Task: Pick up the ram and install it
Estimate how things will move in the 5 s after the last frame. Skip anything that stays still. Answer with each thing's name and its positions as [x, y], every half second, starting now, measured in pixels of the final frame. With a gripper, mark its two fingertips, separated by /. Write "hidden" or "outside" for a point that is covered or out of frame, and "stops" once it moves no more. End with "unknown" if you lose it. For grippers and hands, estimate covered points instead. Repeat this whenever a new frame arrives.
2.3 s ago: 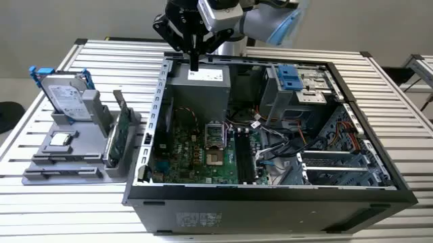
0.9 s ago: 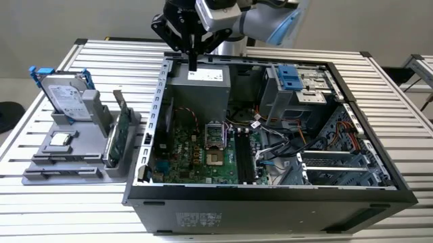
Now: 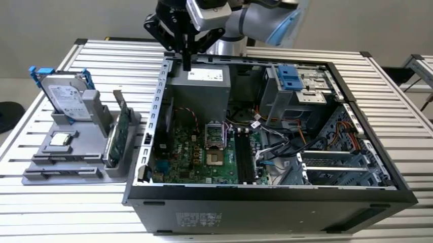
gripper: [188, 68]/[188, 68] [185, 68]/[185, 68] [181, 68]/[181, 68] [177, 68]/[177, 68] [173, 68]/[173, 68] [169, 68]/[169, 68] [164, 68]/[164, 68] [159, 68]/[159, 68] [155, 68]/[155, 68] [151, 68]/[151, 68] [147, 67]/[147, 67]

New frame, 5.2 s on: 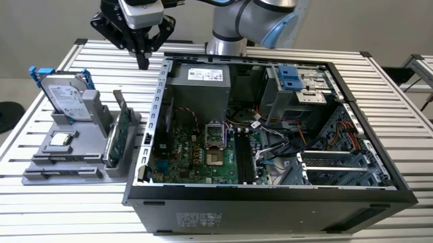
gripper: [145, 67]/[145, 67] [142, 67]/[142, 67] [139, 67]/[139, 67] [135, 67]/[135, 67] [132, 67]/[132, 67] [128, 67]/[128, 67] [124, 67]/[124, 67] [121, 67]/[121, 67] [117, 67]/[117, 67] [113, 67]/[113, 67] [110, 67]/[110, 67]

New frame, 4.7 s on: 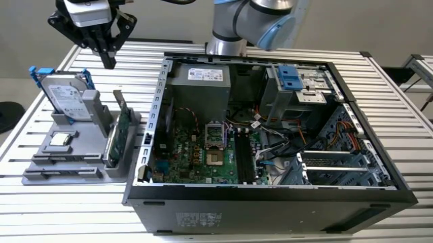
gripper: [112, 67]/[112, 67] [108, 67]/[108, 67] [104, 67]/[104, 67] [100, 67]/[100, 67] [96, 67]/[96, 67] [92, 67]/[92, 67] [88, 67]/[88, 67] [84, 66]/[84, 66] [80, 66]/[80, 66] [76, 66]/[76, 66] [72, 66]/[72, 66]

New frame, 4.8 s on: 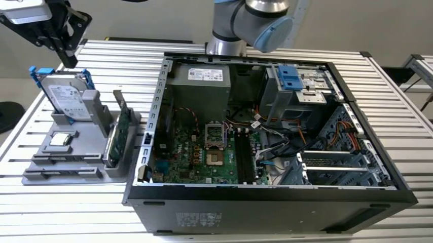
gripper: [73, 66]/[73, 66] [69, 66]/[69, 66] [65, 66]/[65, 66] [60, 66]/[60, 66] [56, 66]/[56, 66] [55, 66]/[55, 66] [53, 66]/[53, 66] [52, 66]/[52, 66] stops

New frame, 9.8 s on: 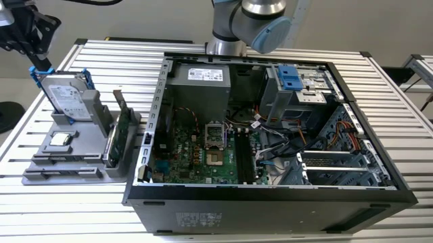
gripper: [47, 70]/[47, 70] [47, 71]/[47, 71] [47, 71]/[47, 71] [47, 72]/[47, 72] [47, 75]/[47, 75] [48, 75]/[48, 75] [48, 76]/[48, 76] stops

